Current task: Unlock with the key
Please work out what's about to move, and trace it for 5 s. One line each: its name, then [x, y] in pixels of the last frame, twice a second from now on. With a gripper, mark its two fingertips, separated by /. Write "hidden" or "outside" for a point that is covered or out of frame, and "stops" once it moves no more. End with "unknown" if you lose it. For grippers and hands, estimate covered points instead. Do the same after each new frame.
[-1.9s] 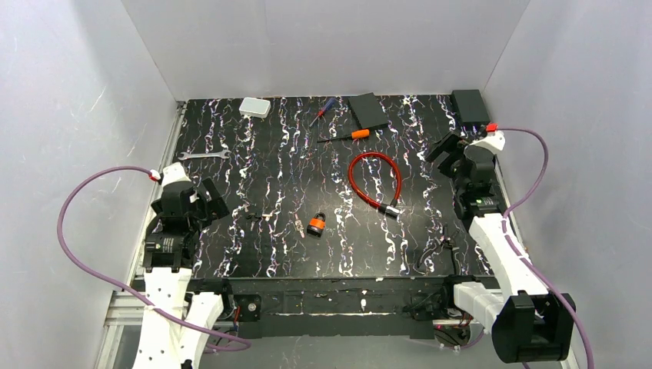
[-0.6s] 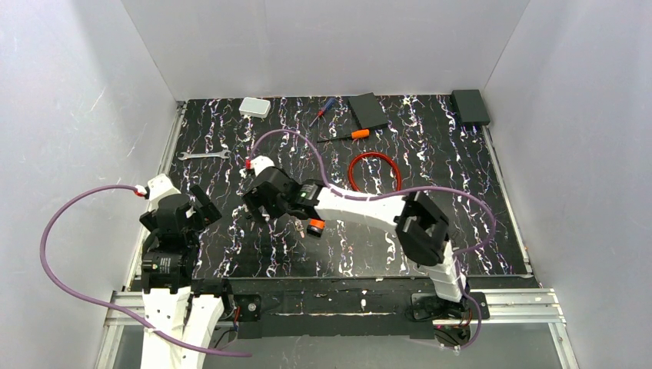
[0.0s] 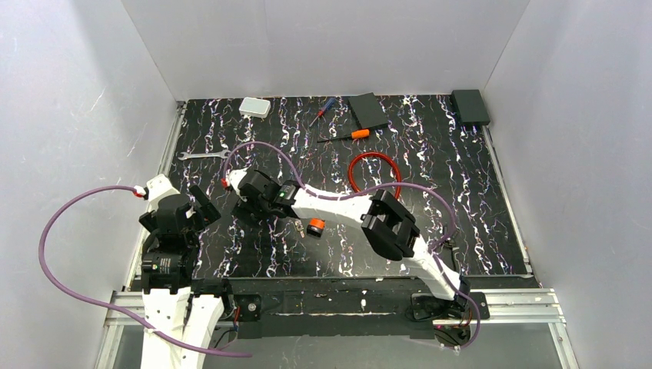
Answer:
black-headed keys: hidden hidden hidden hidden hidden [294, 217] [311, 212] [326, 206] [332, 204] stops
robot's left gripper: [176, 221]/[206, 205] [176, 221]/[206, 205] [174, 222]/[205, 205] [175, 222]/[205, 206] [207, 213]/[235, 203] [252, 229]/[264, 220] [266, 221]/[269, 205] [306, 206]/[314, 192] [323, 201]/[329, 192] [331, 200]/[336, 193] [332, 191]/[332, 191]
robot's right gripper: [251, 222]/[267, 199] [247, 222]/[260, 202] [251, 212]/[256, 205] [264, 214]/[264, 214] [286, 223]/[286, 223] [297, 210]/[297, 210] [319, 206]/[319, 206] [334, 200]/[334, 200] [342, 196]/[342, 196] [340, 198]/[340, 198] [337, 203]/[337, 203]

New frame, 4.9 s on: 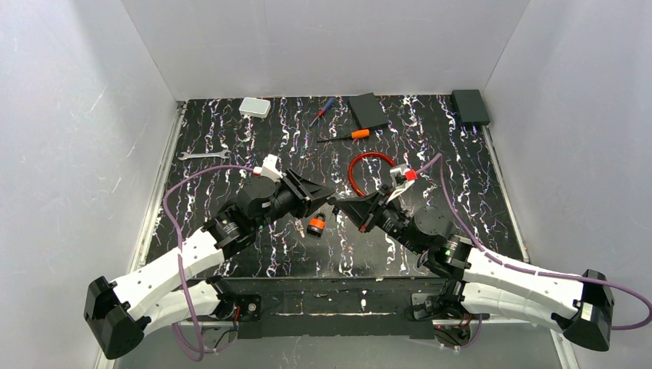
black-headed keys: [334, 205] [329, 204] [325, 205] [325, 210] [327, 212] [328, 212] [328, 213] stops
robot's left gripper: [331, 195]/[333, 191] [332, 191]/[332, 191] [328, 192]/[328, 192] [329, 199]/[329, 199] [332, 204]/[332, 204] [332, 205]/[332, 205] [332, 203]/[334, 205] [317, 203]/[324, 212] [320, 202]/[323, 207] [326, 203]/[326, 204] [326, 207]/[326, 207]
robot's right gripper: [338, 201]/[338, 201] [336, 207]/[337, 207] [331, 233]/[339, 219] [329, 236]/[335, 218] [322, 229]/[328, 215] [322, 227]/[325, 217] [323, 223]/[323, 223] [329, 220]/[329, 220] [325, 212]/[325, 212] [323, 212]/[323, 212] [323, 221]/[325, 211]

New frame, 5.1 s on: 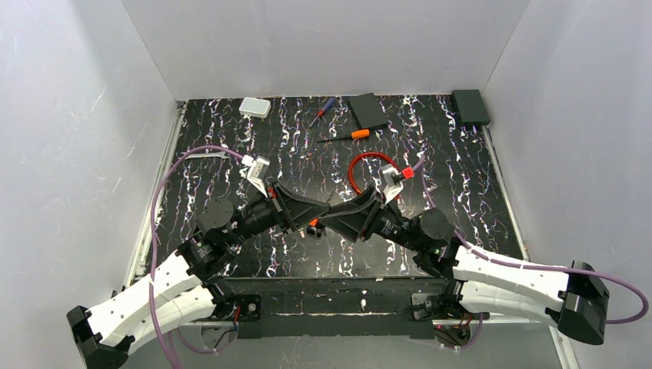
black-headed keys: [324, 216] [310, 224] [296, 232] [283, 237] [266, 234] hidden hidden hidden [271, 233] [294, 232] [317, 220]
orange and black padlock: [317, 224] [317, 224] [317, 224] [317, 224] [317, 224] [317, 224] [317, 224] [317, 224] [326, 206] [331, 184] [345, 168]
robot's left gripper: [326, 206]/[326, 206] [313, 219]/[313, 220] [296, 240]/[296, 240] [283, 226]/[283, 226] [269, 218]/[269, 218] [270, 217]/[270, 217] [269, 216]/[269, 216] [269, 217]/[269, 217] [277, 223]/[277, 223] [303, 220]/[303, 220] [322, 206]/[322, 206]
robot's right gripper: [323, 217]/[324, 210] [339, 217]/[351, 206] [345, 221]/[368, 220] [339, 213]/[369, 212] [313, 214]/[342, 214] [307, 219]/[335, 219] [309, 223]/[332, 224] [314, 225]/[328, 226] [325, 193]/[337, 198] [334, 170]/[339, 175] [361, 156]/[355, 156]

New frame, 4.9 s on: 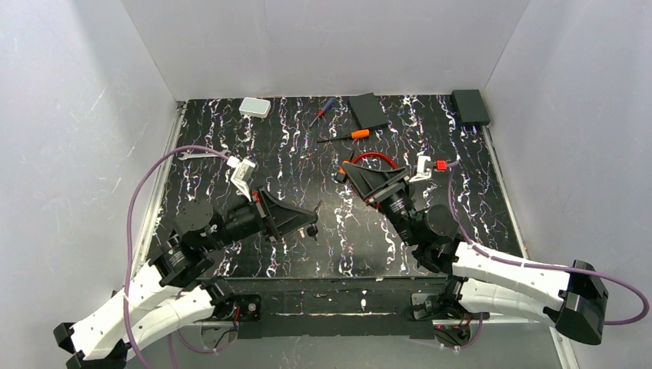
black-headed keys: [314, 223] [329, 208] [340, 192] [345, 186] [349, 182] [346, 186] [331, 213] [322, 238] [316, 249] stops
orange and black padlock: [343, 170] [349, 159] [349, 143] [353, 136] [357, 130] [365, 125] [366, 142] hidden hidden hidden hidden
robot's left gripper: [314, 214]/[314, 214] [329, 197]/[329, 197] [338, 181]/[338, 181] [340, 174]/[340, 174] [339, 172]/[339, 172] [351, 170]/[351, 170] [337, 187]/[337, 187] [327, 223]/[327, 223] [324, 238]/[324, 238] [316, 242]/[316, 242] [314, 244]/[314, 244]
robot's right gripper: [347, 163]/[347, 166] [357, 154]/[349, 154] [355, 140]/[345, 137] [374, 123]/[360, 119] [382, 122]/[365, 115] [372, 127]/[356, 119] [387, 127]/[371, 118] [353, 165]/[363, 171] [345, 224]/[359, 227] [333, 222]/[353, 226] [332, 211]/[351, 203]

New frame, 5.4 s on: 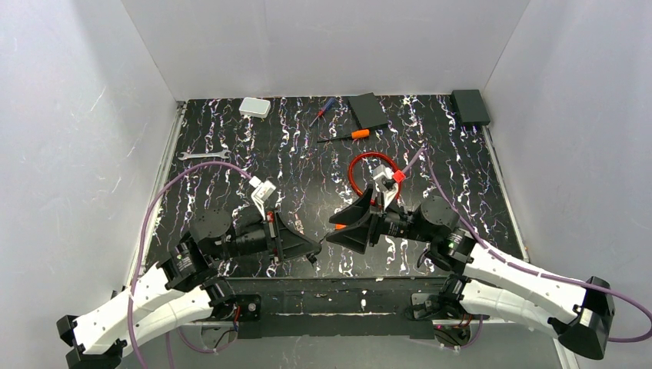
black-headed keys: [315, 253] [319, 247] [323, 241] [334, 234] [351, 225] [353, 223] [352, 221] [351, 220] [349, 220] [336, 225] [319, 231]
robot's left gripper: [319, 246]/[319, 246] [324, 242]/[324, 242] [325, 239]/[326, 241] [319, 232]/[328, 241] [321, 220]/[334, 232] [340, 220]/[350, 237] [348, 217]/[355, 229] [348, 214]/[356, 226] [353, 218]/[355, 220] [354, 220]/[355, 220] [332, 222]/[332, 222]
robot's right gripper: [328, 235]/[330, 218] [328, 235]/[328, 226] [329, 230]/[329, 230] [340, 213]/[340, 213] [367, 212]/[367, 212] [364, 213]/[364, 213] [361, 212]/[361, 212] [360, 211]/[360, 211] [361, 211]/[361, 211] [360, 208]/[364, 212] [365, 189]/[387, 202]

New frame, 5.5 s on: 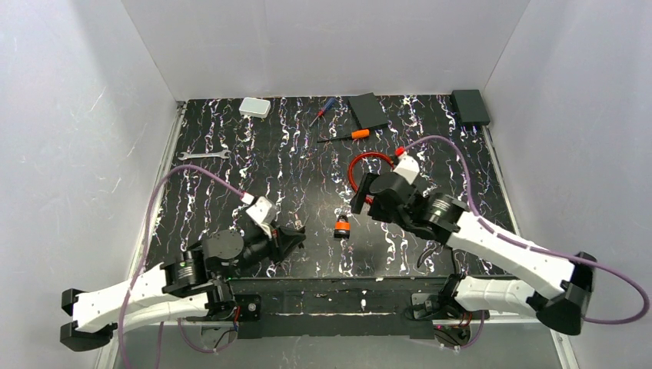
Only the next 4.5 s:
black-headed keys: [302, 237] [283, 244] [285, 246] [285, 246] [289, 246] [302, 249] [316, 251] [333, 250] [345, 245] [351, 242]
orange and black padlock: [341, 226] [341, 226] [341, 226] [341, 226] [343, 224] [351, 217] [360, 209] [365, 207] [365, 212] [365, 214]
robot's left gripper: [306, 233]/[306, 233] [286, 243]/[286, 244] [288, 248]/[288, 248] [289, 249]/[289, 249] [289, 249]/[289, 249] [292, 249]/[292, 250] [316, 251]/[316, 251] [345, 244]/[345, 245] [354, 239]/[354, 239] [354, 232]/[355, 233]
robot's right gripper: [353, 201]/[382, 209] [337, 220]/[366, 222] [330, 226]/[357, 226] [331, 227]/[353, 227] [334, 226]/[348, 226] [342, 213]/[357, 216] [358, 199]/[369, 208] stops

